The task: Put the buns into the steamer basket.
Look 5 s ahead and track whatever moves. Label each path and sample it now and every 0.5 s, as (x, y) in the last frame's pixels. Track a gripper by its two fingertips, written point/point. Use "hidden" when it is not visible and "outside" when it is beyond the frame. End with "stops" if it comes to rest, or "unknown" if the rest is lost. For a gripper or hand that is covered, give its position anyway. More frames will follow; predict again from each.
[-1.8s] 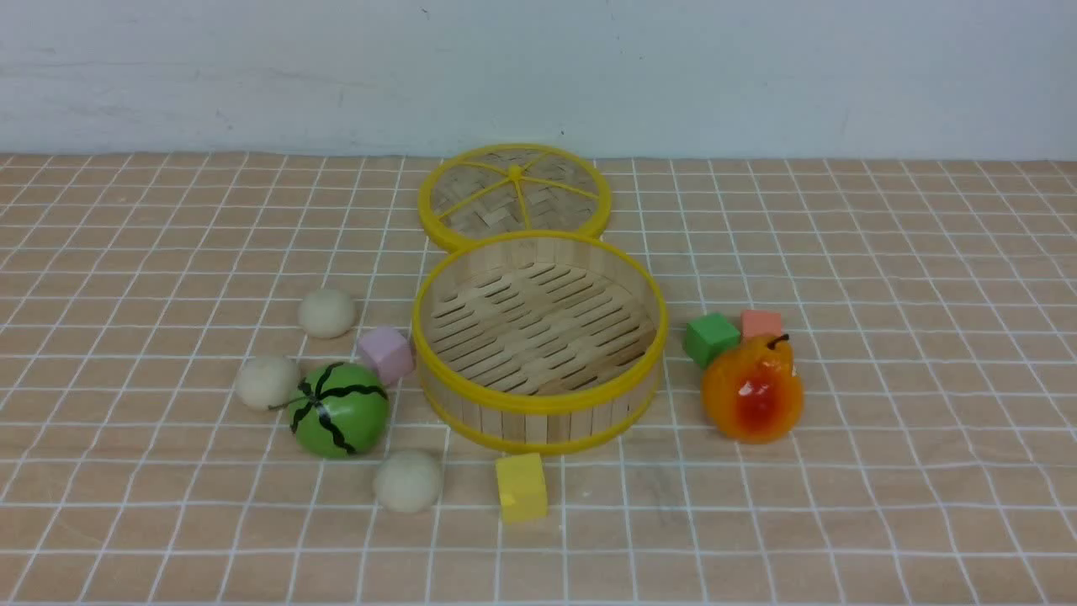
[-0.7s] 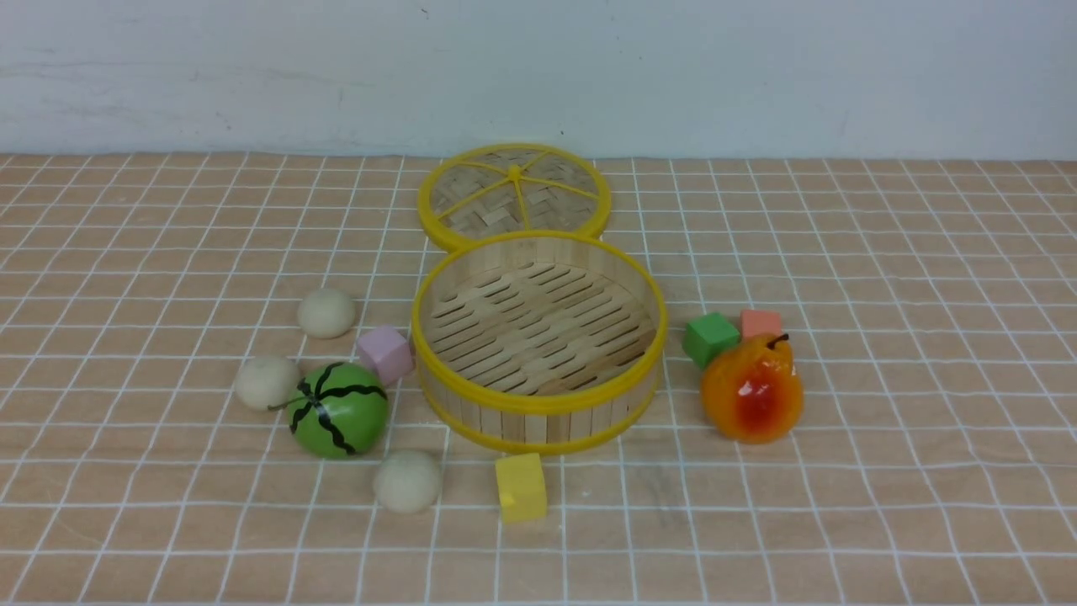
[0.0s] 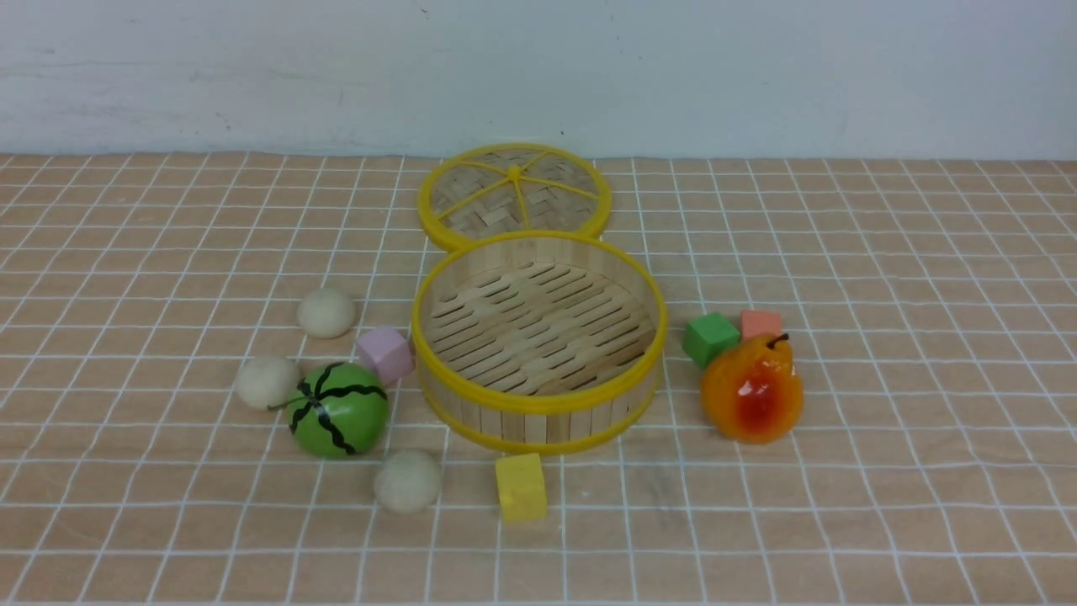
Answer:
white bun: (407, 481) (407, 481) (407, 481) (406, 481) (404, 481) (427, 436) (456, 379) (523, 336) (537, 363) stops
robot's left gripper: outside outside (249, 413)/(288, 397) (338, 460)/(379, 455) (405, 442)/(440, 437) (422, 457)/(446, 455) (468, 348)/(468, 348) (540, 335)/(543, 335) (516, 329)/(567, 316) (273, 202)/(336, 182) (287, 249)/(328, 236)

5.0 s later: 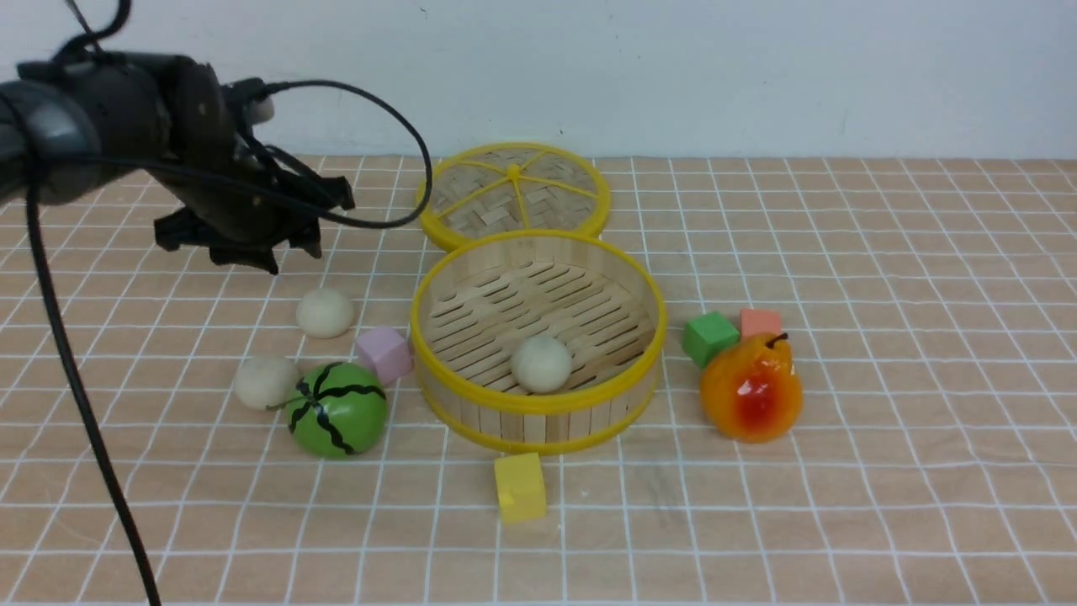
white bun: (326, 313) (326, 313) (332, 270) (409, 276) (510, 308) stops
white bun: (266, 382) (266, 382) (266, 382) (266, 382) (266, 382) (266, 382) (266, 382) (266, 382) (262, 380) (457, 320) (579, 301)
robot's left gripper: (287, 249)/(328, 236) (312, 282)/(349, 271) (329, 285)/(331, 284) (473, 205)/(474, 205) (517, 283)/(538, 279) (340, 145)/(421, 135) (242, 309)/(299, 309) (256, 356)/(300, 349) (281, 364)/(287, 363) (422, 197)/(423, 197) (603, 303)/(606, 303)

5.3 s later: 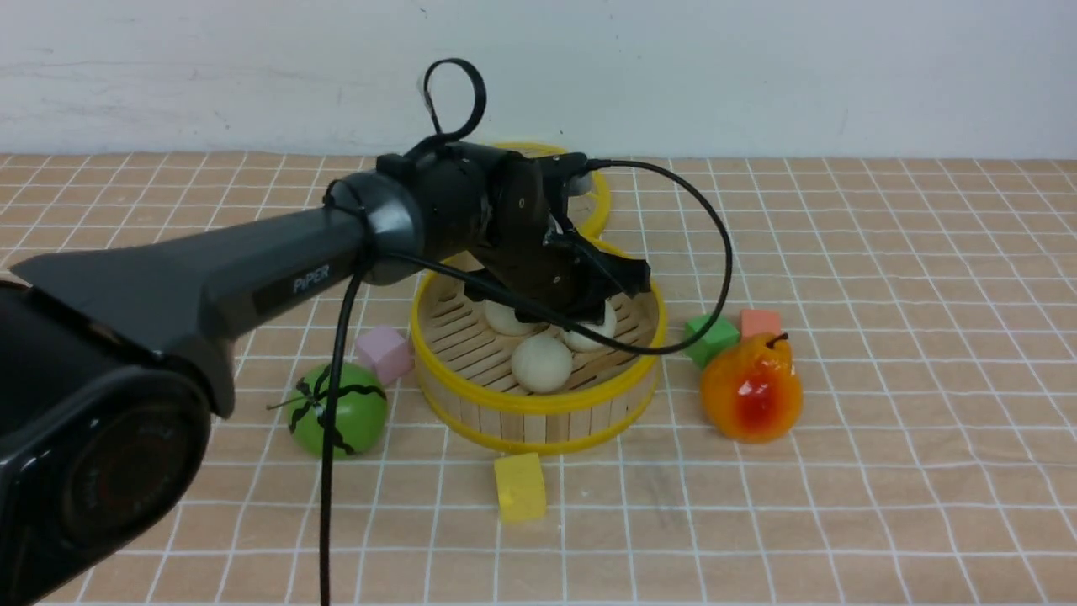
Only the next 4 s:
robot's left gripper: (593, 308)/(620, 304) (496, 115)/(554, 108) (135, 250)/(135, 250) outside outside outside outside outside outside

